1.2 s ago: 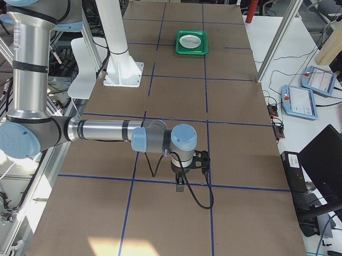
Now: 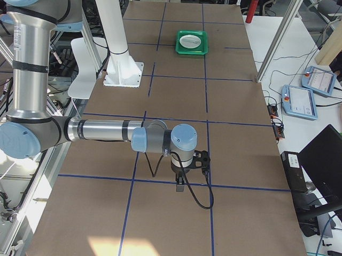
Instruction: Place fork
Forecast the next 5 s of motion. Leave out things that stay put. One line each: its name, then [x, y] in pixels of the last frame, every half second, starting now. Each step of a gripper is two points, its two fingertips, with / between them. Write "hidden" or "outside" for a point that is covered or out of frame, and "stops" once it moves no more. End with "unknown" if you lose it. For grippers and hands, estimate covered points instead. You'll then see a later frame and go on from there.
pale green plastic fork: [190, 41] [190, 41] [190, 41] [190, 41] [190, 41] [190, 41] [190, 41] [190, 41] [190, 40] [191, 37] [191, 33]
right gripper: outside [196, 19]/[196, 18] [193, 26]/[194, 24] [190, 33]/[191, 32] [188, 40]/[189, 39] [187, 41]/[188, 39] [187, 42]/[187, 40] [187, 42]/[187, 40] [187, 41]/[187, 40] [188, 37]/[188, 36] [188, 33]/[189, 32]

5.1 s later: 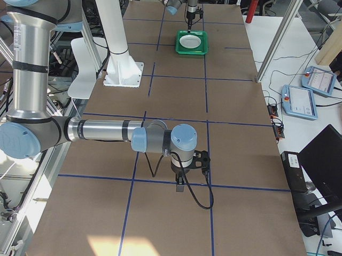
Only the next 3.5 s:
right gripper: [189, 33]/[189, 31] [189, 32]/[190, 31] [190, 32]/[190, 31] [192, 28]/[192, 27] [197, 13]/[197, 12] outside outside outside

